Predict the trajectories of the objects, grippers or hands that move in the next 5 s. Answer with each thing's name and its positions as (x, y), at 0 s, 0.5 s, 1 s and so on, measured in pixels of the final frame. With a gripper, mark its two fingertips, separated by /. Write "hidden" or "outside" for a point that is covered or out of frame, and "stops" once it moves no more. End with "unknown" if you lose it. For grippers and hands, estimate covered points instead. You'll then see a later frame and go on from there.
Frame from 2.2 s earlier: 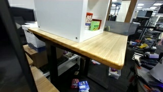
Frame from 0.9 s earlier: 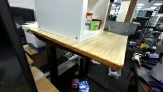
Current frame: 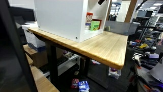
gripper: (99, 4)/outside (99, 3)/outside (94, 7)/outside (92, 10)/(87, 3) (90, 7)/outside (87, 6)/outside (82, 6)/outside (80, 9)/(74, 0) (79, 9)/(72, 1) (78, 9)/(72, 1) (78, 8)/outside

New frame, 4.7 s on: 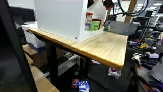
white bag of rice: hidden hidden hidden hidden hidden hidden hidden hidden hidden (85, 16) (92, 15)
gripper: (78, 9)/(71, 0) (77, 7)/outside (75, 5)/outside (72, 9)/(68, 4) (75, 11)/(69, 4) (77, 9)/(71, 4) (75, 6)/(72, 3) (76, 6)/(73, 3) (79, 6)/(76, 3) (85, 6)/(83, 3) (91, 3)/(89, 1)

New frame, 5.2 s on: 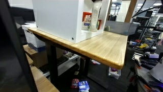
white bag of rice: (96, 15) (102, 13) (106, 10) (115, 2) (122, 0) hidden hidden hidden hidden hidden hidden
gripper: (94, 3)/(92, 1) (99, 1)/outside outside outside outside outside outside outside stops

